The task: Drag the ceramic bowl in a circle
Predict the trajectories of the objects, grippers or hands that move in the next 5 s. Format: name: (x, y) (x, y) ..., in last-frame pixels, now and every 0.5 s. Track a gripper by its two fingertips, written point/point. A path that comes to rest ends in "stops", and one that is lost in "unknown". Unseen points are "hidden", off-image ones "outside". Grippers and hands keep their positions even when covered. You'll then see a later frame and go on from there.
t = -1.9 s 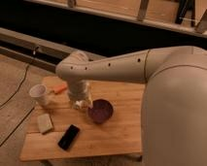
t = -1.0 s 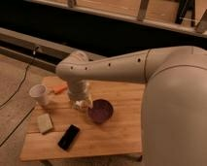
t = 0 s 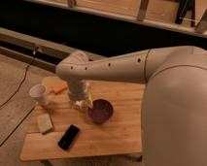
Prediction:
robot's right gripper: (72, 109)/(92, 107) (72, 109)/(92, 107) (80, 107)/(100, 105) (107, 104)/(128, 106) (102, 102)/(121, 106) (100, 110)/(118, 110) (101, 111)/(119, 111) (104, 113)/(121, 113) (103, 114)/(120, 115) (100, 114)/(117, 115) (101, 114)/(116, 115)

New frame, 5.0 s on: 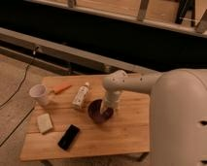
purple ceramic bowl: (101, 111) (98, 110) (94, 111) (87, 108) (82, 104) (83, 96) (90, 91) (100, 88) (115, 90) (122, 98) (121, 108)
white plastic bottle: (81, 96) (81, 96) (81, 96) (80, 94) (78, 93) (76, 88) (77, 87) stops
robot's right gripper: (101, 114)/(116, 115) (107, 114)/(111, 114) (106, 113)/(108, 113) (97, 108)/(98, 108) (92, 101)/(93, 101) (91, 94)/(93, 94) (100, 87)/(101, 87) (110, 89)/(111, 89) (127, 91)/(128, 90) (134, 99)/(135, 98) (132, 109)/(133, 109)

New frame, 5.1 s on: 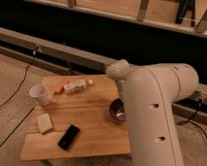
purple ceramic bowl: (121, 110) (118, 121) (98, 123) (82, 116) (76, 108) (80, 98) (89, 91) (106, 89) (115, 101) (124, 112) (106, 121)
black phone: (69, 137) (69, 137) (68, 137) (65, 138) stops
robot's right gripper: (132, 112)/(133, 111) (130, 118)/(131, 117) (105, 121)/(106, 120) (87, 114)/(88, 114) (85, 103)/(86, 102) (88, 95)/(89, 94) (98, 90)/(99, 89) (112, 89)/(113, 89) (131, 98)/(133, 97) (137, 109)/(138, 108) (117, 117)/(118, 116)

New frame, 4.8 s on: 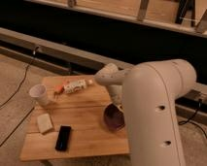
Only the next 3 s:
purple ceramic bowl: (116, 117) (89, 126) (71, 118) (75, 102) (91, 101) (108, 100) (121, 99)
robot's right gripper: (127, 114)/(128, 113) (99, 120)/(100, 119) (80, 114)/(80, 113) (84, 98)/(85, 97) (99, 92)/(100, 91) (118, 91)/(119, 90) (131, 97)/(132, 96)

